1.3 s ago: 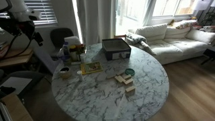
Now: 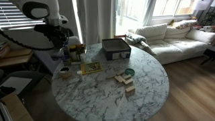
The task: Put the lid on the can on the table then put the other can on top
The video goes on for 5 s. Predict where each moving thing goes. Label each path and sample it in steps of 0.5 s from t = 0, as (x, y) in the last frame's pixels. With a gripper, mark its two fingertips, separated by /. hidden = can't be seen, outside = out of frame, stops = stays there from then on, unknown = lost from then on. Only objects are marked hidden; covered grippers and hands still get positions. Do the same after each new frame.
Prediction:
gripper: (63, 44)/(51, 41) (65, 45)/(54, 42) (65, 45)/(54, 42) (63, 47)/(52, 44) (67, 50)/(57, 49) (70, 53)/(60, 52) (72, 56)/(62, 55) (71, 57)/(64, 56) (70, 58)/(65, 57) (70, 58)/(67, 57) (69, 57)/(69, 57)

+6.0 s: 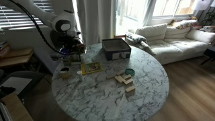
blue plastic lid: (65, 51) (64, 54) (61, 58) (59, 64) (60, 67) (61, 70) (62, 70) stops
gripper: (71, 52)/(71, 52) (69, 52)/(69, 52) (68, 62)/(68, 62) (65, 65)/(65, 65) (66, 68)/(65, 68) (66, 70)/(66, 70) (67, 71)/(67, 71) stops

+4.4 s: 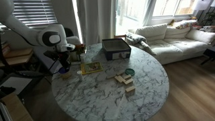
gripper: (67, 71)/(67, 71) (68, 72)/(67, 71) (70, 71)/(67, 70) (73, 66)/(67, 63) (71, 49)/(63, 48) (67, 48)/(58, 47) (68, 50)/(58, 49) (70, 51)/(61, 50) (72, 54)/(64, 54) (73, 57)/(66, 56) (72, 58)/(68, 57)

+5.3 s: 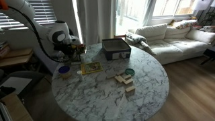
green-labelled tin can: (67, 61) (67, 61) (67, 61) (67, 59) (67, 57) (66, 53) (64, 49) (62, 47) (60, 53) (59, 62) (62, 66)
gripper: (71, 58)/(70, 58) (71, 58)/(70, 57) (72, 58)/(71, 58) (72, 57)/(71, 57) (72, 56)/(71, 56) (71, 52)/(70, 52) (70, 48)/(69, 48) (68, 44)/(67, 44) (64, 52)/(63, 52) (63, 62)/(62, 61) (65, 63)/(64, 63)

